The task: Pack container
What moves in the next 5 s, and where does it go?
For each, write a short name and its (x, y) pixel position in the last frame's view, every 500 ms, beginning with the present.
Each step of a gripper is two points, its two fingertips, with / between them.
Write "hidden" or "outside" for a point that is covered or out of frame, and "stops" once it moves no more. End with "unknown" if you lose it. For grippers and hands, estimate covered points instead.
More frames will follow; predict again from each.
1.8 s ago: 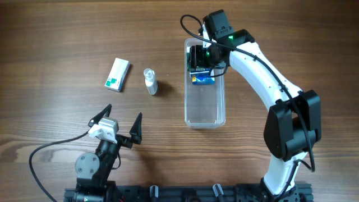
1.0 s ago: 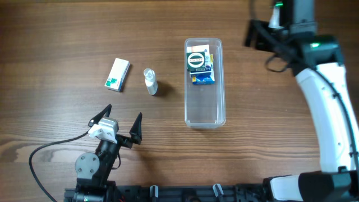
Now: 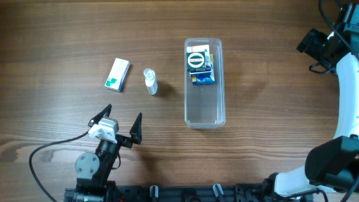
robot's left gripper: (112, 105)/(140, 114) (113, 105)/(141, 114) (118, 111)/(145, 121) (106, 106)/(136, 108) (78, 97)/(112, 94) (84, 78)/(114, 76) (92, 74)/(120, 73) (97, 68)/(122, 71) (102, 70)/(125, 75) (105, 70)/(128, 76) (106, 74)/(129, 80)

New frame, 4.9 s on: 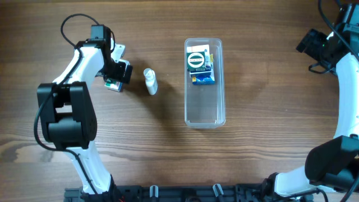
white and green box: (117, 75) (116, 72) (115, 69) (120, 66) (149, 62) (189, 98) (197, 108) stops
robot's left gripper: (105, 74)/(129, 79) (108, 76)/(127, 80) (114, 76)/(122, 78) (106, 60)/(117, 62) (129, 56)/(143, 57) (202, 89)/(216, 91) (201, 93)/(229, 95) (164, 75)/(194, 73) (133, 69)/(163, 72) (133, 72)/(162, 76) (136, 74)/(161, 77)

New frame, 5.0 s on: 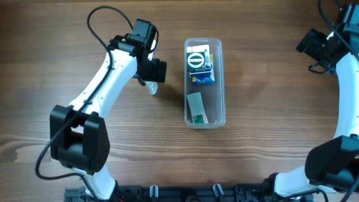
small white bottle: (150, 81) (150, 81) (150, 81) (150, 82) (150, 82) (154, 76) (179, 68) hidden (210, 87) (212, 90) (212, 91)
robot's left gripper: (136, 74)/(161, 77) (139, 78)/(160, 81) (140, 80)/(160, 83) (145, 81)/(156, 82) (147, 82)/(153, 83) (151, 76)/(158, 76) (195, 74)/(202, 74) (204, 85)/(212, 85) (205, 90)/(212, 90) (206, 91)/(215, 91) (206, 91)/(216, 91)

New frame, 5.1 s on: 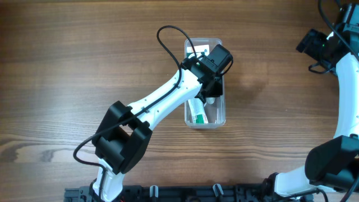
robot's left gripper: (206, 91)/(216, 91) (205, 91)/(217, 91) (208, 82)/(222, 81) (182, 87)/(215, 90) (155, 123)/(188, 140) (155, 132)/(186, 147) (190, 127)/(212, 156) (164, 121)/(182, 143) (131, 107)/(155, 125) (120, 103)/(148, 121) (113, 102)/(142, 115)

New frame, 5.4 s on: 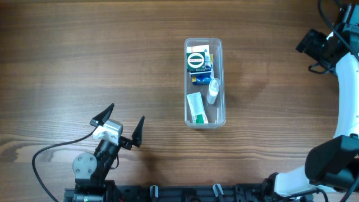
robot's right gripper: (304, 46)/(331, 63) (304, 46)/(331, 63) (305, 45)/(332, 62) (325, 41)/outside (335, 76)/outside (266, 95)/(295, 94) (262, 96)/(292, 94) (256, 101)/(285, 98) (251, 105)/(280, 101) stops

